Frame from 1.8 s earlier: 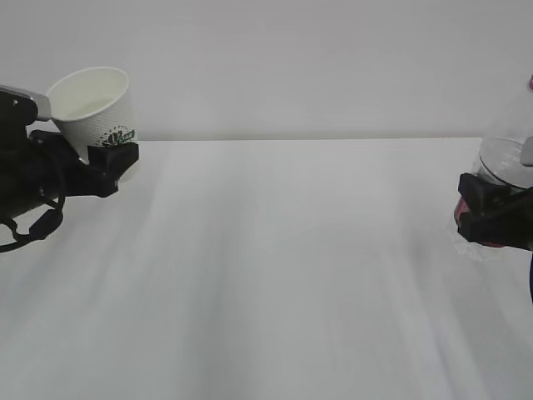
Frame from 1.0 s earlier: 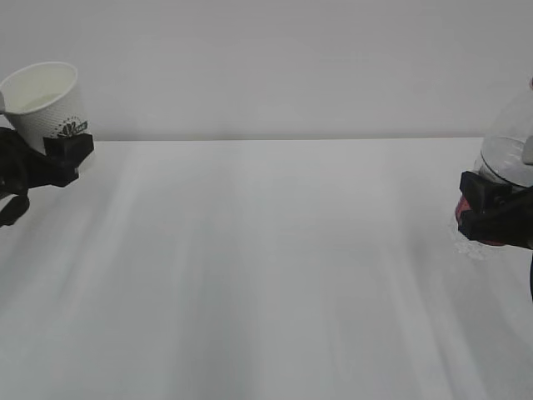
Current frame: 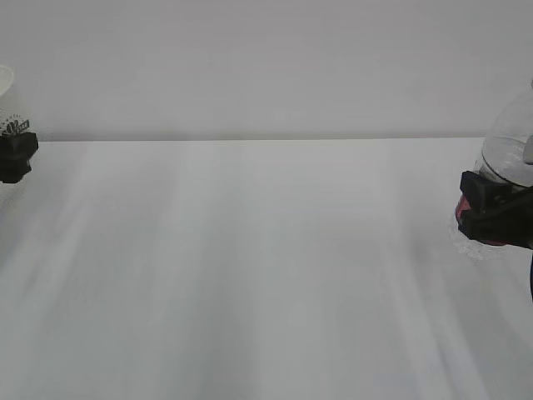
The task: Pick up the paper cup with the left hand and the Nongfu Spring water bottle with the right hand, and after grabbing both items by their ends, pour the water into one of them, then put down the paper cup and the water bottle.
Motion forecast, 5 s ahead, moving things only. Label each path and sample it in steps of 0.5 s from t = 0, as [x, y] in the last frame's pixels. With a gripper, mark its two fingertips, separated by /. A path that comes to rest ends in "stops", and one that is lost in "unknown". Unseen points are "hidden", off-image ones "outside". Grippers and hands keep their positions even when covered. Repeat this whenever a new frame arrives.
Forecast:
white paper cup with green logo: [1, 118] [5, 130] [9, 143] [14, 154] [22, 166] [30, 177] [32, 180] [34, 184] stops
robot's left gripper: outside/[20, 141] outside/[29, 160] outside/[31, 162] [2, 172]/[37, 170] [11, 190]/[45, 187] [15, 197]/[49, 194] [15, 196]/[49, 195] [11, 196]/[53, 194] [10, 201]/[54, 199] [11, 222]/[56, 217] [1, 238]/[47, 232]

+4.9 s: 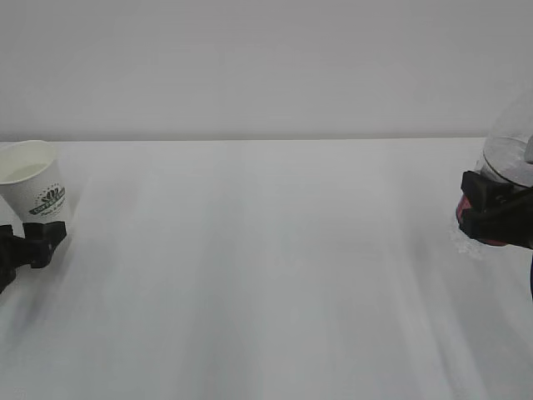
clear water bottle with red label: [505, 174] [505, 174] [505, 174] [505, 174] [504, 173] [490, 163] [478, 169] [471, 177] [462, 176] [455, 177] [455, 177]
robot's left gripper: [4, 235]/[50, 230] outside/[41, 266] outside/[31, 213] outside outside outside stops
robot's right gripper: [470, 184]/[513, 179] [470, 184]/[513, 179] [470, 184]/[513, 179] [470, 184]/[513, 179] [471, 183]/[514, 178] [452, 176]/[494, 171] [444, 183]/[484, 180] [441, 191]/[479, 188] [431, 188]/[468, 186] [426, 190]/[462, 187] [420, 186]/[468, 184]

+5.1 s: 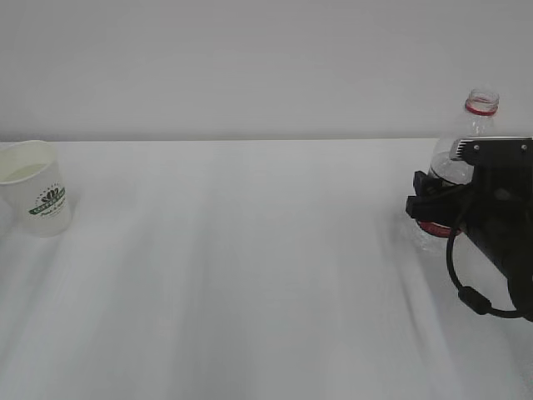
robot's right gripper: [420, 184]/[469, 182] [421, 185]/[471, 183] [434, 153]/[487, 151] [442, 128]/[498, 125] [460, 98]/[518, 95] [474, 85]/outside [495, 77]/outside [517, 83]/outside outside outside outside

